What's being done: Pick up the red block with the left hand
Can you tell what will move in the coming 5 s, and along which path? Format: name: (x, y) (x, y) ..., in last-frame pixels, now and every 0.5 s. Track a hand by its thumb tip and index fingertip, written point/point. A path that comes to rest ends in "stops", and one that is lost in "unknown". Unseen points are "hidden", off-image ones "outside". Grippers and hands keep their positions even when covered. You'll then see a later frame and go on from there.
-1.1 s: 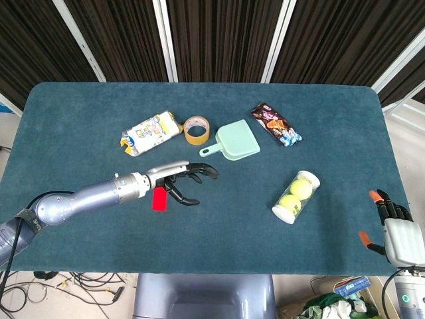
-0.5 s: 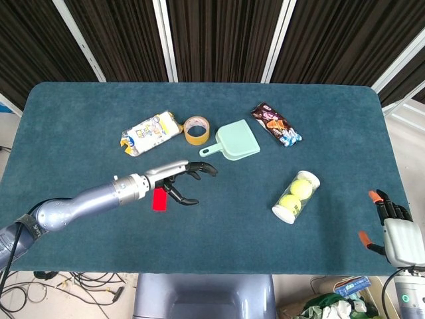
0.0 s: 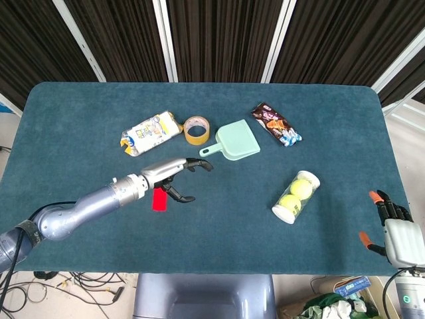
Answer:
left robot hand: (195, 199)/(211, 170) (169, 170)/(183, 143) (160, 165)/(170, 147) (164, 177)/(171, 164) (163, 186)/(168, 176) (162, 187)/(167, 178) (163, 190)/(167, 181) (164, 190)/(167, 183) (163, 189)/(166, 184) (162, 188)/(164, 185) (157, 188)/(159, 185)

